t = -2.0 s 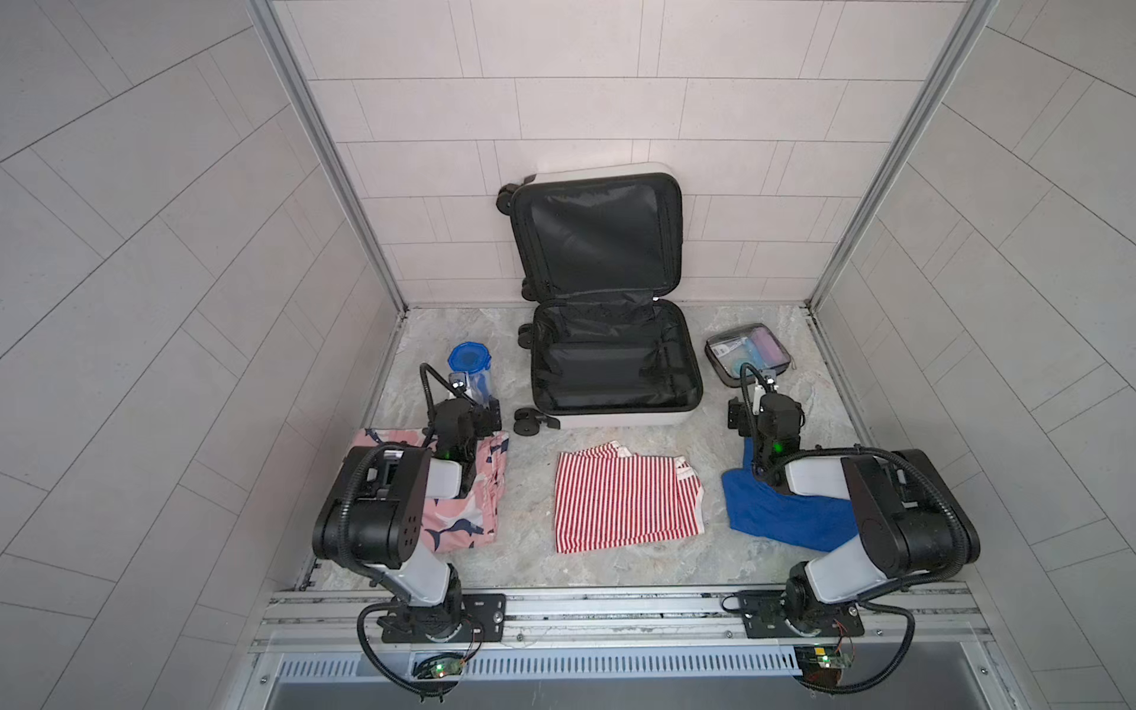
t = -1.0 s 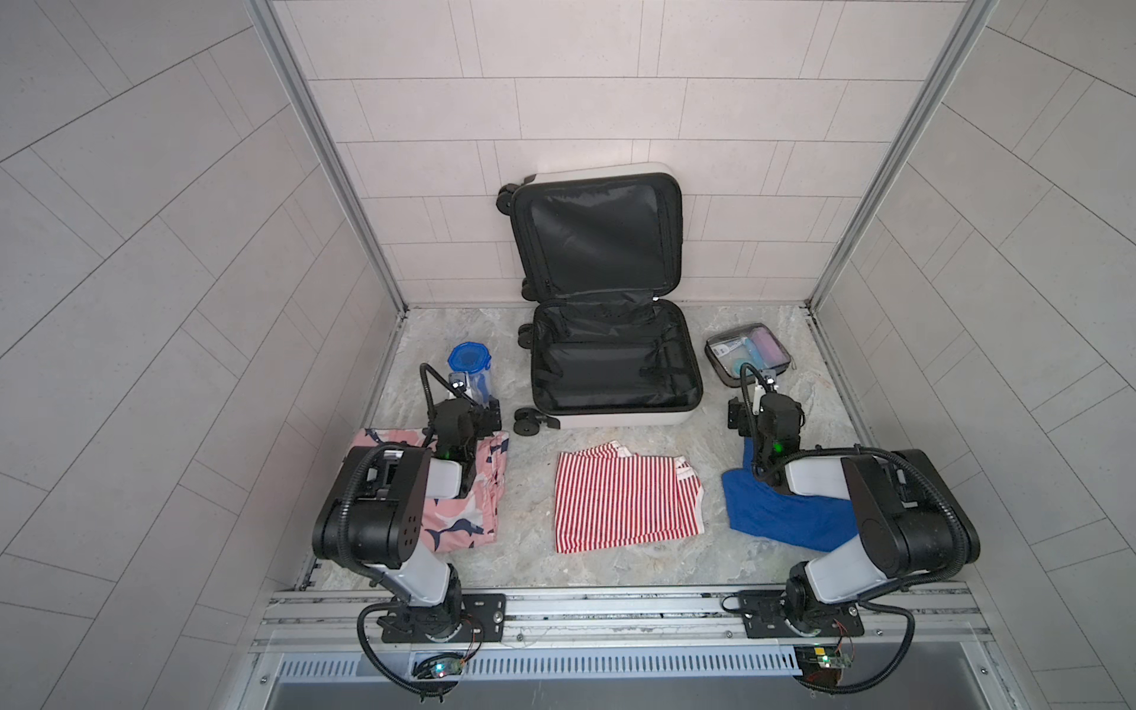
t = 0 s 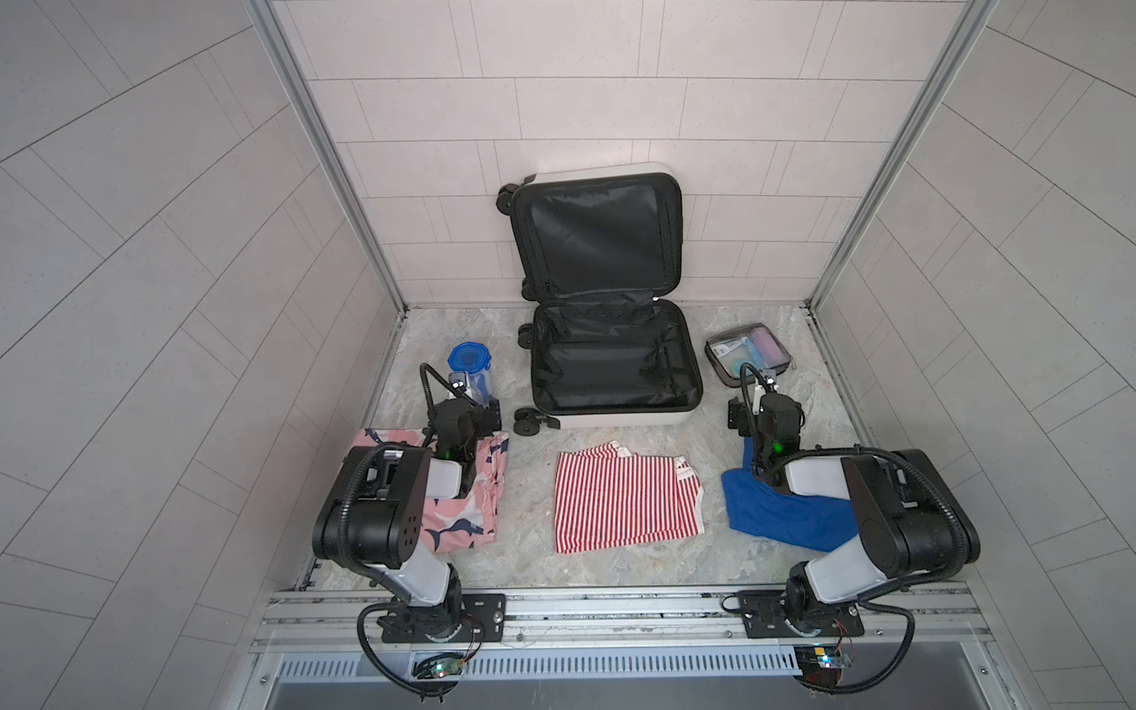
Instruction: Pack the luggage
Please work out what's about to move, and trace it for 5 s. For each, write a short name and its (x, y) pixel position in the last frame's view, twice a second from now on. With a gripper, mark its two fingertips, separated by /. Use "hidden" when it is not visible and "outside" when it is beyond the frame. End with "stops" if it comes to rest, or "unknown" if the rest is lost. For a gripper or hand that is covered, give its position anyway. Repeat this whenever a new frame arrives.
left gripper: (469, 406)/(495, 406) (469, 406)/(495, 406) (467, 402)/(493, 402) (460, 390)/(487, 390) (454, 371)/(478, 384) (448, 352)/(470, 384) (467, 388)/(485, 419) (503, 426)/(513, 453) (546, 461)/(550, 491) (555, 469)/(559, 499) (563, 478)/(568, 506)
right gripper: (733, 406)/(760, 406) (733, 406)/(760, 406) (736, 405)/(762, 404) (744, 402)/(771, 398) (762, 413)/(786, 399) (784, 432)/(803, 404) (774, 447)/(790, 417) (746, 447)/(756, 419) (711, 469)/(718, 440) (696, 477)/(701, 450) (681, 486)/(685, 459)

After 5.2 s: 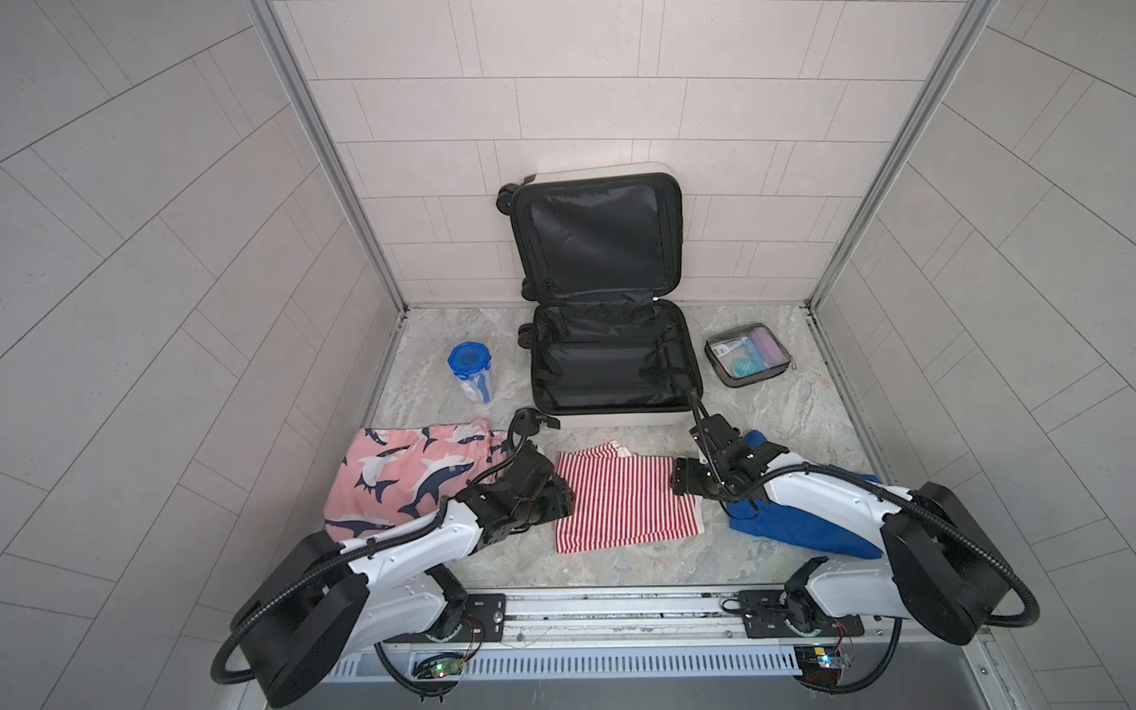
red and white striped garment: (625, 499) (624, 498) (623, 497) (618, 436) (612, 375) (609, 370) (605, 366) (605, 369) (621, 367) stops
left gripper: (566, 481)/(572, 509) (572, 485)/(575, 505) (579, 490)/(579, 499) (581, 425)/(581, 433) (584, 360)/(584, 367) (579, 355)/(579, 362) (574, 350)/(574, 357) (566, 348)/(566, 357) (562, 329)/(563, 351) (566, 333)/(567, 356) (578, 352)/(578, 369)
right gripper: (675, 490)/(678, 463) (669, 488)/(671, 469) (664, 485)/(664, 476) (653, 422)/(653, 414) (643, 360)/(643, 353) (638, 352)/(638, 345) (634, 343)/(634, 336) (639, 348)/(639, 337) (659, 338)/(659, 318) (674, 348)/(674, 325) (693, 382)/(694, 356)

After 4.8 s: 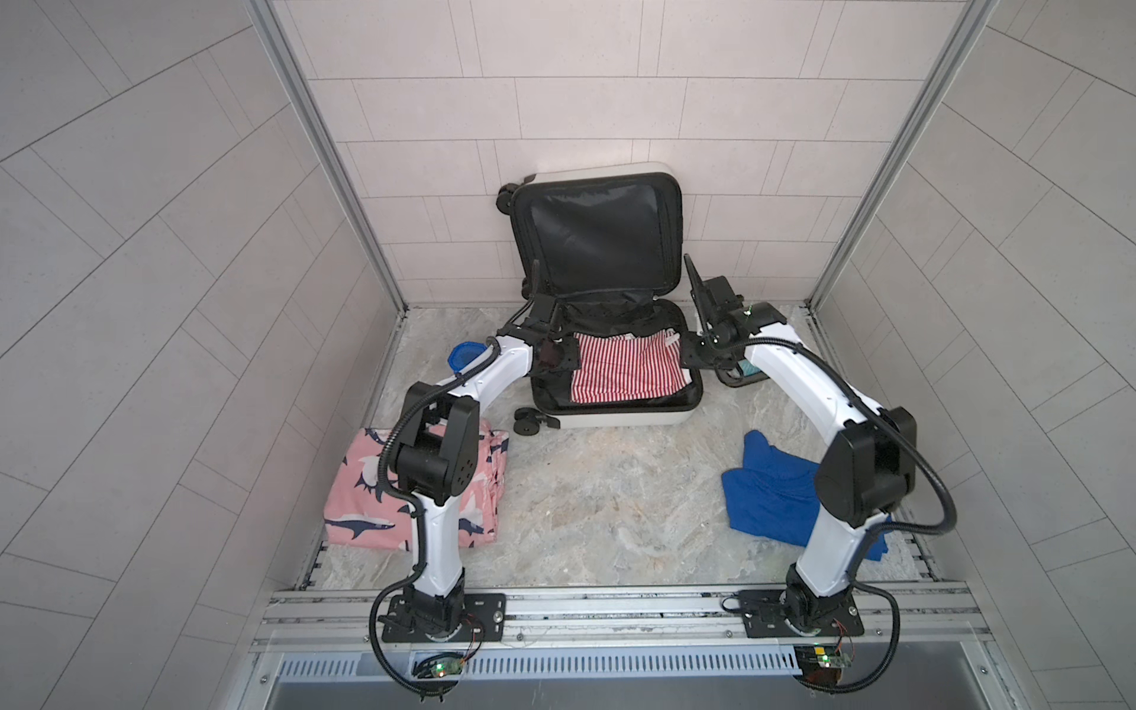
blue folded garment: (802, 501) (802, 501) (802, 501) (802, 501) (802, 501) (802, 501) (802, 501) (802, 501) (803, 501) (791, 500) (724, 497)
left gripper: (575, 348)/(575, 367) (583, 358)/(583, 372) (584, 362)/(584, 370) (575, 363)/(575, 373) (563, 356)/(563, 379) (548, 406)/(550, 432) (545, 420)/(545, 446) (562, 430)/(561, 457) (612, 459)/(606, 487) (611, 454)/(606, 483) (584, 453)/(580, 481)
right gripper: (683, 364)/(683, 339) (709, 410)/(710, 382) (721, 435)/(722, 405) (726, 453)/(727, 422) (723, 478)/(725, 449) (716, 489)/(719, 460) (695, 495)/(695, 466) (691, 493)/(691, 465) (716, 493)/(717, 473) (714, 492)/(714, 483) (655, 501)/(655, 492)

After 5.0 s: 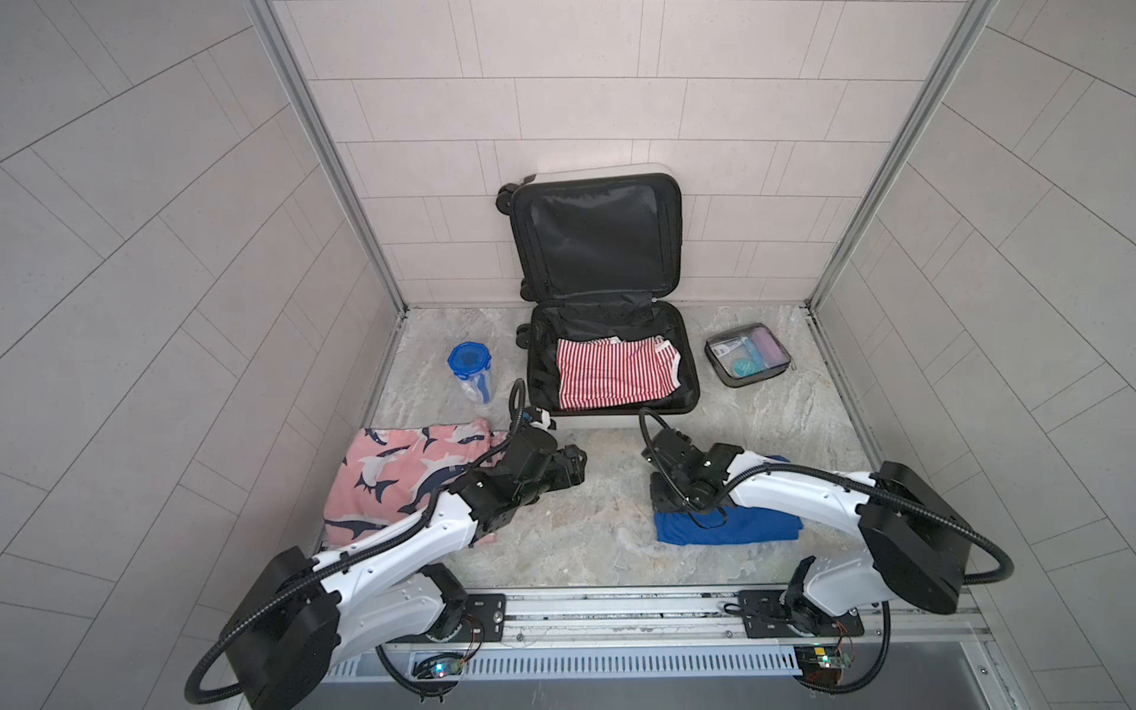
blue folded garment: (724, 497) (659, 498) (659, 495) (658, 496) (657, 497) (659, 497) (659, 497) (659, 497) (659, 497) (662, 483) (646, 405)
left gripper: (584, 453)/(580, 481) (560, 454)/(560, 484) (566, 462)/(563, 492) (574, 475)/(571, 503) (581, 487)/(578, 514) (593, 490)/(590, 516) (606, 481)/(604, 507) (618, 476)/(616, 497) (614, 485)/(614, 492) (621, 470)/(621, 477) (612, 401)/(612, 408)
right gripper: (655, 501)/(655, 492) (591, 503)/(591, 493) (590, 499)/(590, 484) (599, 498)/(599, 473) (615, 489)/(617, 460) (637, 482)/(640, 452) (678, 487)/(682, 460) (708, 492)/(714, 469) (706, 488)/(708, 481) (706, 472)/(708, 465) (690, 396)/(692, 389)

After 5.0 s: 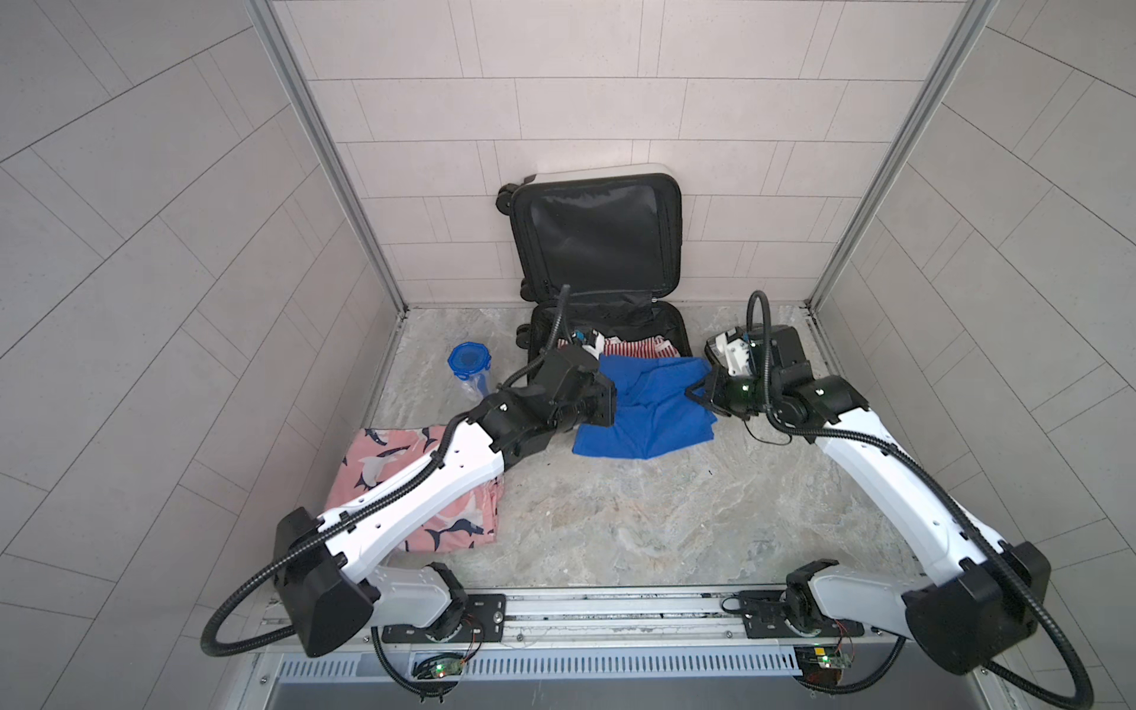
blue folded garment: (646, 405) (616, 352) (611, 364) (608, 370) stops
left gripper: (612, 401)/(612, 408) (585, 336)/(585, 343) (579, 345)/(579, 353) (579, 346)/(578, 358) (582, 343)/(581, 359) (585, 340)/(584, 360) (584, 316)/(583, 340) (575, 325)/(574, 355) (545, 368)/(545, 400) (519, 432)/(519, 458) (515, 460)/(513, 480)
right gripper: (690, 396)/(692, 389) (656, 336)/(656, 329) (650, 343)/(650, 335) (655, 342)/(657, 329) (668, 335)/(673, 316) (681, 328)/(689, 303) (692, 335)/(702, 307) (715, 346)/(723, 316) (723, 369)/(732, 339) (677, 436)/(676, 405) (647, 459)/(642, 429)

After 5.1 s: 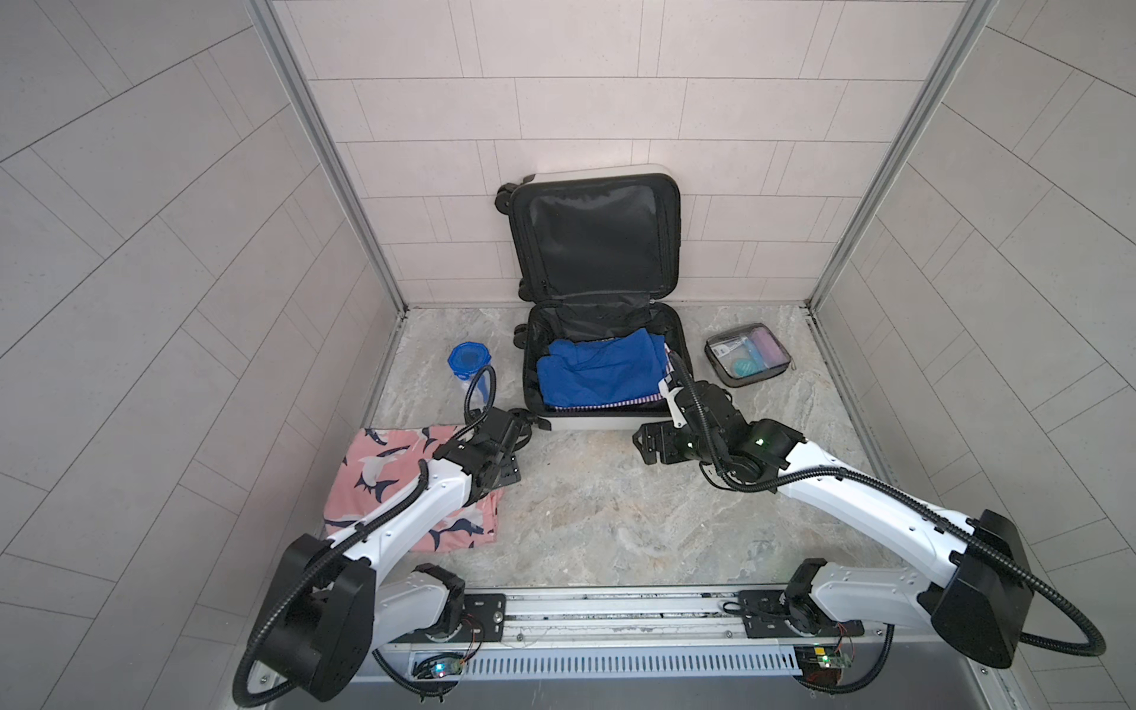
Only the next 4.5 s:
pink shark-print garment: (421, 486) (422, 486) (446, 493) (498, 498) (575, 499) (620, 499) stops
left gripper: (515, 463)/(513, 483) (509, 481)/(508, 488) (528, 492)/(526, 499) (575, 498)/(574, 506) (650, 495)/(649, 502) (685, 490)/(683, 502) (664, 478)/(659, 500) (616, 467)/(611, 497) (569, 467)/(568, 494) (568, 473)/(568, 494)
right gripper: (643, 461)/(637, 431) (644, 460)/(639, 430) (652, 457)/(649, 426) (673, 448)/(672, 418) (705, 438)/(709, 408) (719, 443)/(726, 411) (716, 456)/(723, 424) (704, 473)/(711, 442) (686, 491)/(691, 460) (674, 496)/(679, 467)

